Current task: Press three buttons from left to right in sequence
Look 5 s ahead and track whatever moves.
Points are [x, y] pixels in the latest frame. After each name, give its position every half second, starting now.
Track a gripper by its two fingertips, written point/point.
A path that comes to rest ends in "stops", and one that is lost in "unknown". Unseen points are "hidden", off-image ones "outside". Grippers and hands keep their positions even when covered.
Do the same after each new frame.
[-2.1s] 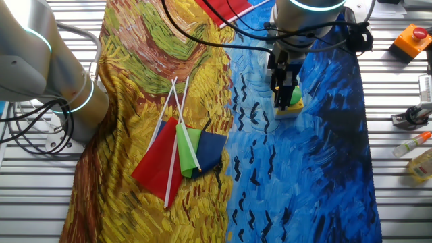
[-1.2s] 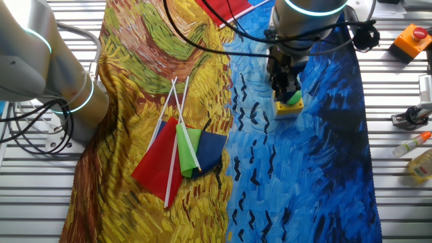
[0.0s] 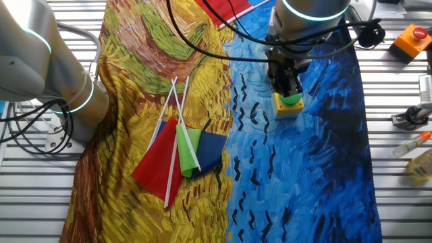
gripper: [275, 90]/[275, 90] [285, 86]/[285, 86] [310, 80]/[310, 80] [306, 72]/[306, 72] [304, 74]/[304, 74] [299, 75]/[299, 75] stops

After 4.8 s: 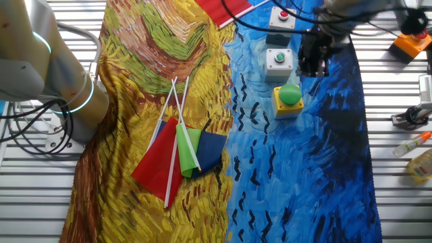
gripper: [298, 75]/[298, 75] [297, 75]/[297, 75] [298, 76]/[298, 76] [292, 83]/[292, 83] [294, 88]/[294, 88] [292, 91]/[292, 91] [289, 93]/[289, 93] [291, 94]/[291, 94] [288, 89]/[288, 89] [288, 84]/[288, 84] [289, 71]/[289, 71]

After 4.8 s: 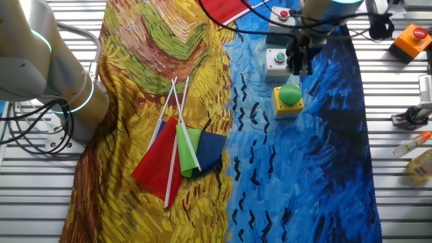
gripper: [289, 73]/[289, 73] [288, 65]/[288, 65] [291, 55]/[291, 55] stops

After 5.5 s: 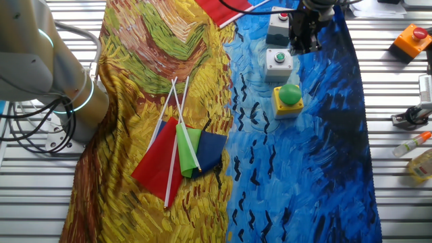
gripper: [292, 55]/[292, 55] [290, 49]/[292, 54] [281, 36]/[288, 53] [278, 28]/[288, 50] [276, 30]/[284, 50] [274, 36]/[280, 52] [273, 39]/[279, 55] [272, 40]/[279, 56] [272, 41]/[278, 57] [273, 38]/[279, 55] [274, 29]/[281, 46]

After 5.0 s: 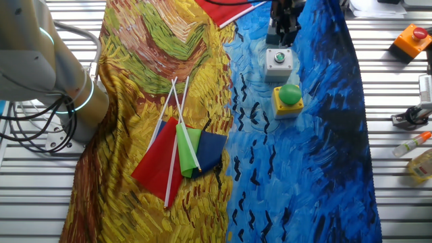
gripper: [274, 29]/[281, 46] [275, 27]/[281, 44] [276, 24]/[282, 42] [281, 17]/[287, 35] [284, 14]/[288, 31] [284, 11]/[288, 27] [283, 14]/[286, 30] [283, 16]/[286, 32] [283, 18]/[286, 34] stops

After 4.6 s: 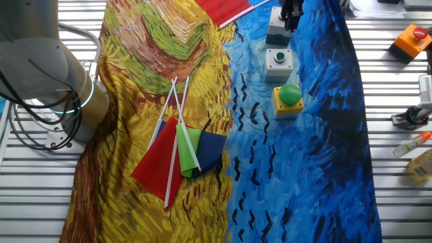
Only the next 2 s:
gripper: [283, 19]/[286, 34] [283, 19]/[286, 35] [285, 9]/[289, 24] [286, 6]/[290, 20] [286, 2]/[287, 6]

